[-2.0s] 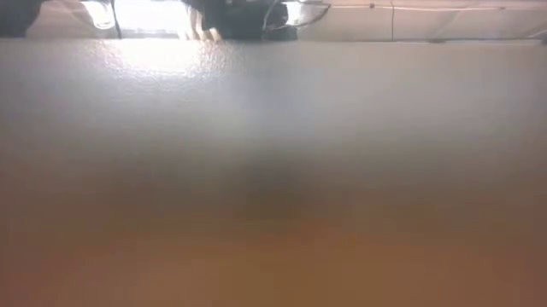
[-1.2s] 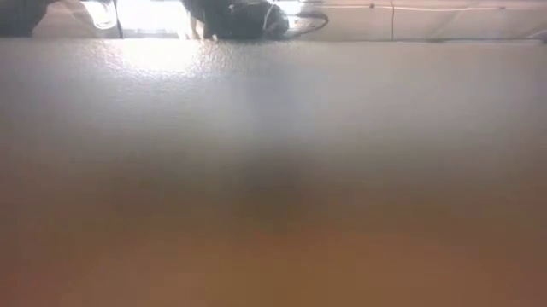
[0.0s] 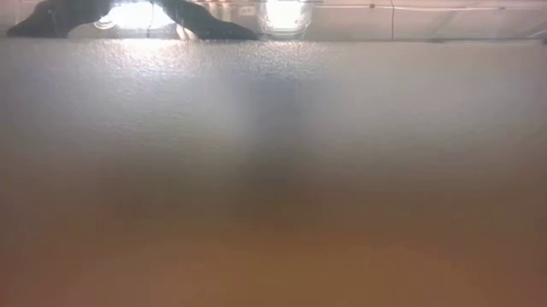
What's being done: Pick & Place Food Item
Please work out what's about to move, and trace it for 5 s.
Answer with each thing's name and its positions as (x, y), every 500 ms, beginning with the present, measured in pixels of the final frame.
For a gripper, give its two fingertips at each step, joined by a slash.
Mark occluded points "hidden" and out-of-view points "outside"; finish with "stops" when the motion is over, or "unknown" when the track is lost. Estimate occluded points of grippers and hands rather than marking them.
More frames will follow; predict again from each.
black robot gripper: (248, 55)/(273, 51) (244, 55)/(270, 51) (237, 57)/(262, 53) (235, 58)/(261, 54) (227, 60)/(255, 57) (217, 62)/(249, 61) (205, 64)/(239, 64) (187, 64)/(221, 64) (170, 64)/(204, 64) (132, 64)/(167, 64) (94, 64)/(132, 64)

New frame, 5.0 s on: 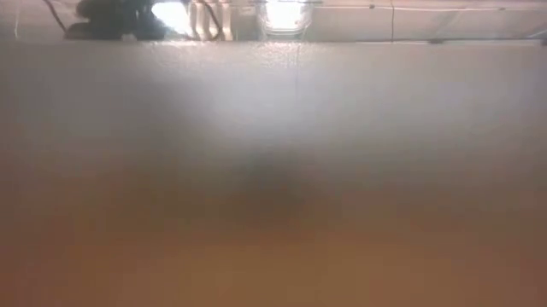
black robot gripper: (94, 64)/(132, 64) (96, 64)/(134, 64) (99, 64)/(138, 64) (94, 64)/(133, 64) (72, 65)/(110, 65) (60, 67)/(98, 67) (88, 68)/(126, 68) (117, 68)/(156, 68) (123, 68)/(161, 68) (123, 67)/(162, 67) (134, 62)/(168, 62)

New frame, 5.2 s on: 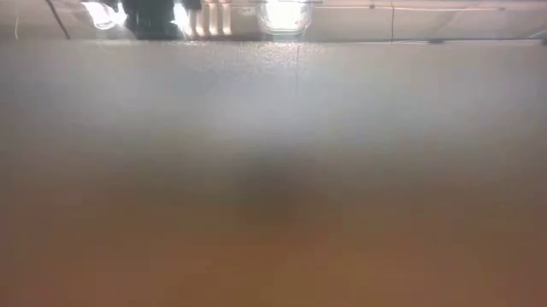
black robot gripper: (141, 60)/(171, 60) (98, 60)/(128, 60) (77, 63)/(110, 63) (75, 65)/(109, 65) (85, 66)/(120, 66) (91, 66)/(126, 66) (99, 63)/(134, 63) stops

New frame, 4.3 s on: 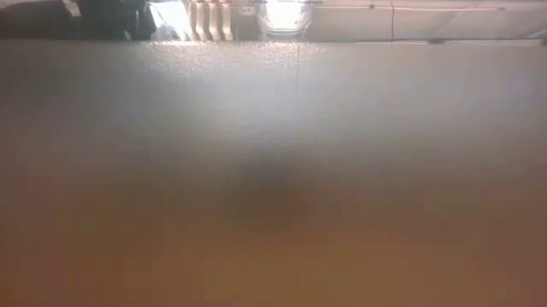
black robot gripper: (96, 61)/(130, 61) (99, 61)/(133, 61) (101, 60)/(136, 60) (105, 60)/(139, 60) (97, 60)/(131, 60) (51, 55)/(83, 55) (18, 50)/(48, 50) (13, 49)/(43, 49) (13, 49)/(43, 49) (9, 49)/(38, 49) (9, 51)/(38, 51)

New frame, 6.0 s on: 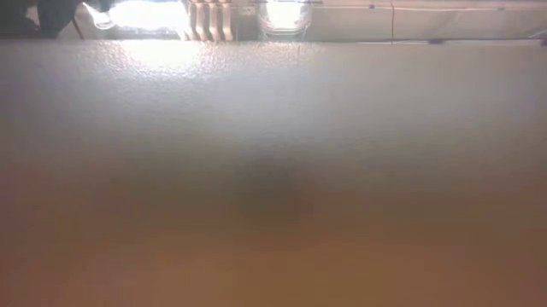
black robot gripper: (9, 55)/(38, 55) (11, 59)/(44, 59) (12, 61)/(46, 61) (11, 61)/(45, 61) (12, 61)/(46, 61) (23, 60)/(57, 60) (47, 58)/(81, 58) (79, 52)/(112, 52) (104, 47)/(137, 47) (101, 45)/(131, 45) (90, 44)/(121, 44)

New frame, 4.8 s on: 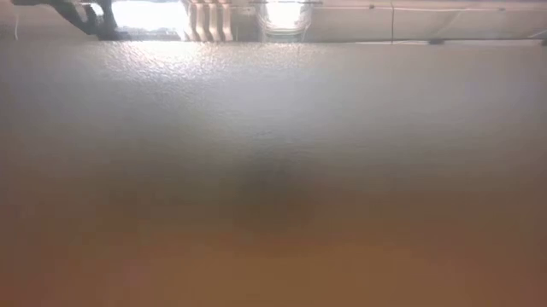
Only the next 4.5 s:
black robot gripper: (98, 44)/(128, 44) (88, 45)/(124, 45) (100, 51)/(138, 51) (117, 59)/(152, 59) (127, 61)/(161, 61) (132, 57)/(166, 57) stops

